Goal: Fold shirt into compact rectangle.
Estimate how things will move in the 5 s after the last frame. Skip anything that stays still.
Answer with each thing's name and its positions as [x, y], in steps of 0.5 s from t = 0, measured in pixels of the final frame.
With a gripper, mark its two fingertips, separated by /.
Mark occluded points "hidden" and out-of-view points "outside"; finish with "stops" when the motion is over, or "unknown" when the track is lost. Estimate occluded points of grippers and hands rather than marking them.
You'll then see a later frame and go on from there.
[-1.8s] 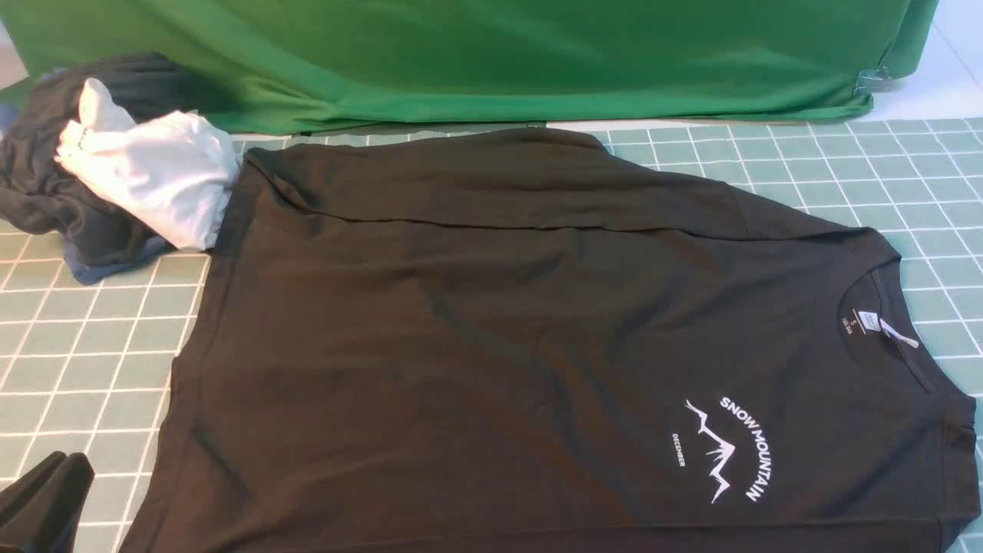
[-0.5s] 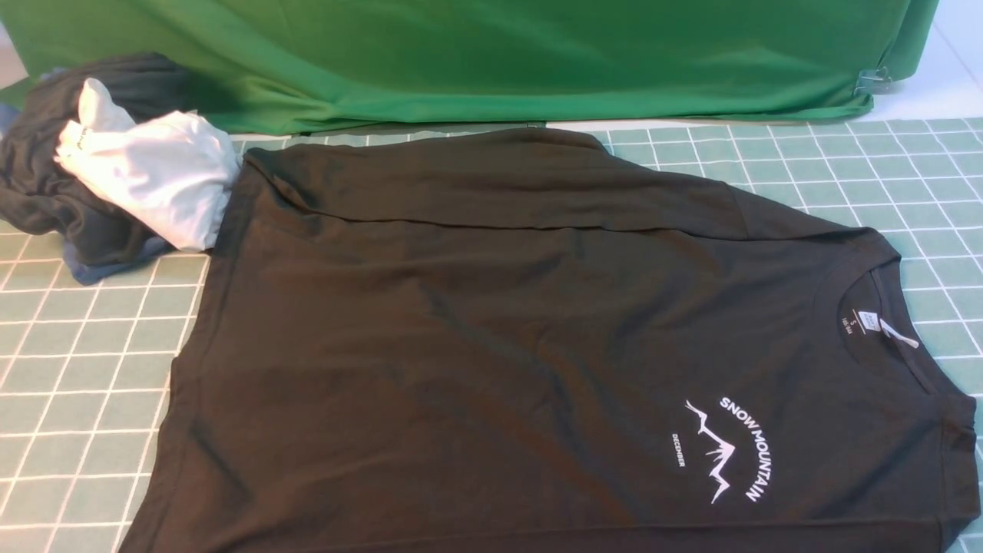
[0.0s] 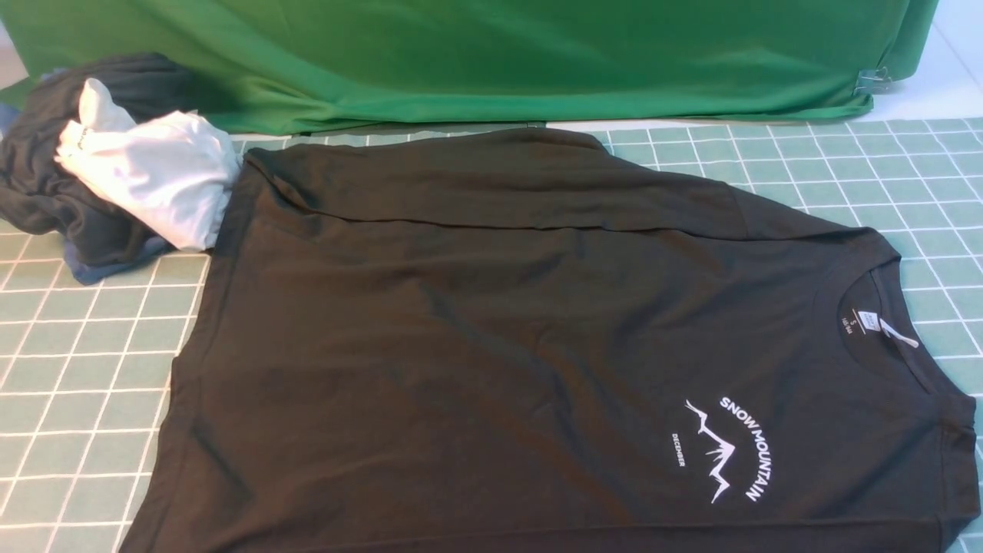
dark long-sleeve shirt: [525, 366] [525, 366] [525, 366] [525, 366] [525, 366] [525, 366] [525, 366] [525, 366] [519, 359] [515, 352] [515, 349]
robot's left gripper: outside [163, 491]/[165, 490] outside outside outside outside outside outside [175, 326]/[175, 326] [190, 250]/[190, 250] [216, 251]/[218, 252]

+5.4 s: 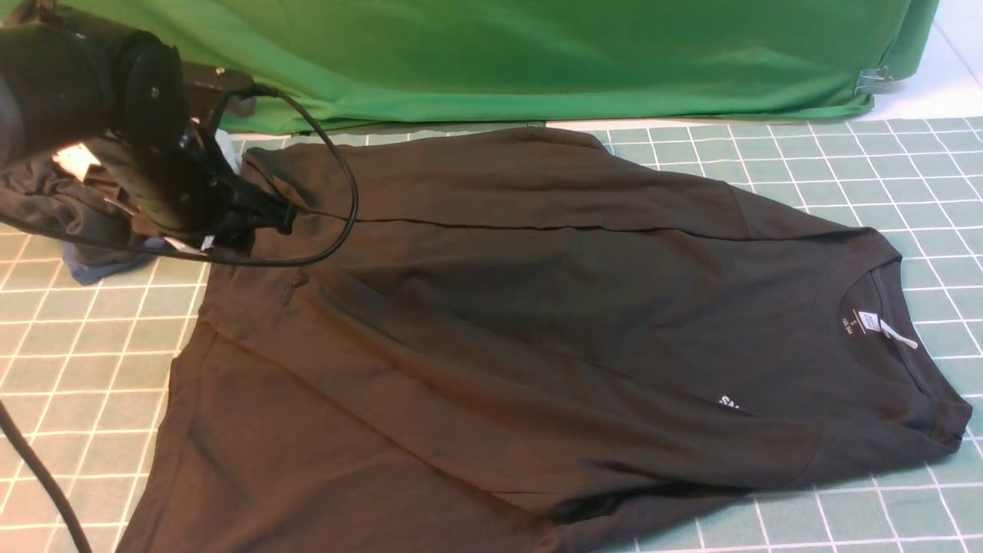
robot's left gripper: [206, 236]/[242, 244] [263, 149]/[299, 146] [290, 193]/[319, 184] [262, 192]/[289, 177] [266, 189]/[293, 174] [279, 194]/[290, 189] [282, 140]/[283, 140] [280, 149]/[281, 149] [275, 140]/[277, 140] [251, 287]/[252, 287] [247, 382]/[258, 380]

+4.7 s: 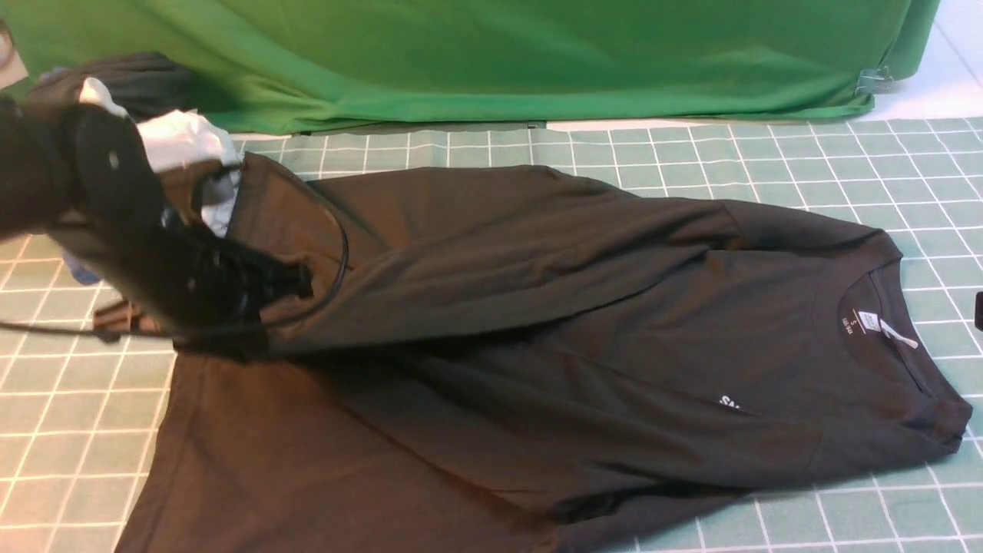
robot's left gripper: [253, 344]/[255, 343] [225, 398]/[263, 392] [149, 513]/[220, 505] outside outside outside outside outside outside outside outside
robot's right gripper: outside outside outside outside outside [846, 476]/[850, 470] [705, 545]/[721, 500] [681, 519]/[694, 475] [713, 524]/[714, 521] outside [763, 475]/[764, 472]

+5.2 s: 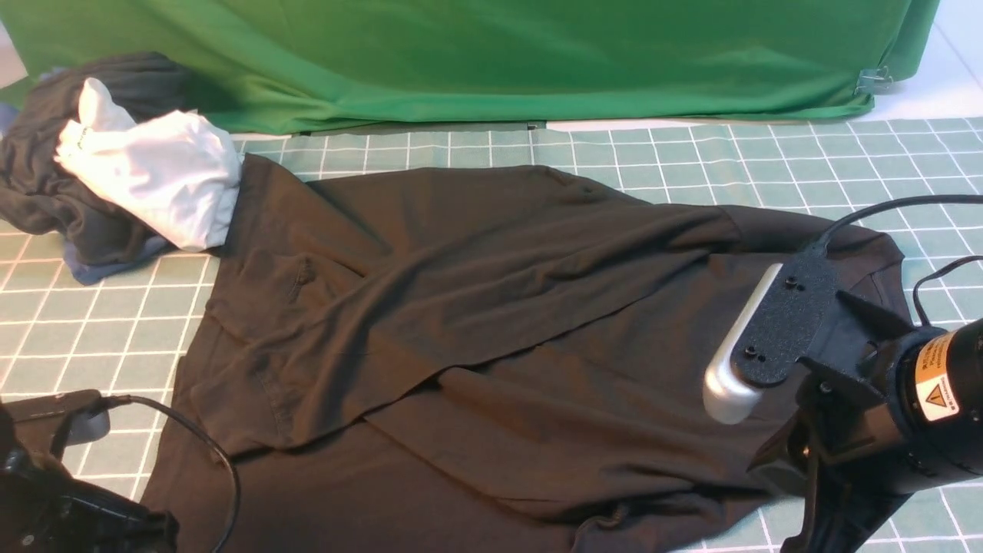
robot's right gripper: [765, 472]/[767, 468] [748, 448]/[750, 445] [745, 445]/[747, 441] [720, 448]/[722, 441] [687, 548]/[697, 505] [665, 508]/[682, 470] [665, 503]/[688, 468] [669, 514]/[697, 483] [653, 510]/[677, 487] [681, 459]/[708, 441] [668, 464]/[709, 438]

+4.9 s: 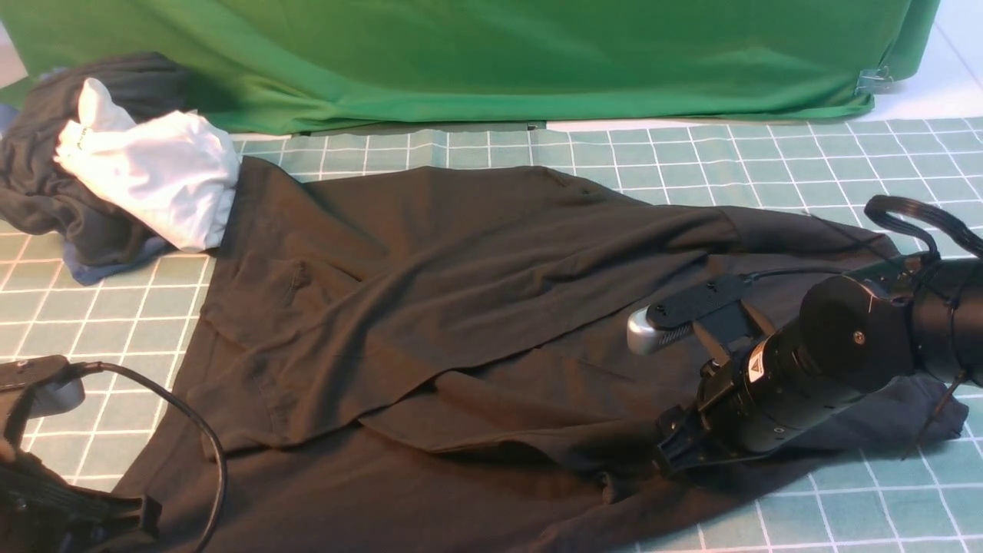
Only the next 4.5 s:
dark long-sleeve shirt: [511, 364] [511, 364] [517, 350] [524, 307] [532, 289] [540, 279] [548, 270] stops
robot's left gripper: outside outside [79, 461]/[80, 461] [134, 296]/[135, 295] [198, 131]/[199, 130] [237, 145]/[240, 144] [183, 96]/[226, 82] [186, 195]/[187, 195] [184, 281]/[227, 276] [198, 321]/[268, 312]
robot's right gripper: [668, 466]/[712, 438] [706, 453]/[708, 451] [743, 422]/[745, 419] [748, 286]/[750, 284] [724, 155]/[726, 154] [687, 146]/[692, 144] [704, 110]/[738, 91] [878, 115]/[880, 114] [924, 152]/[926, 151] [922, 148]/[924, 147]

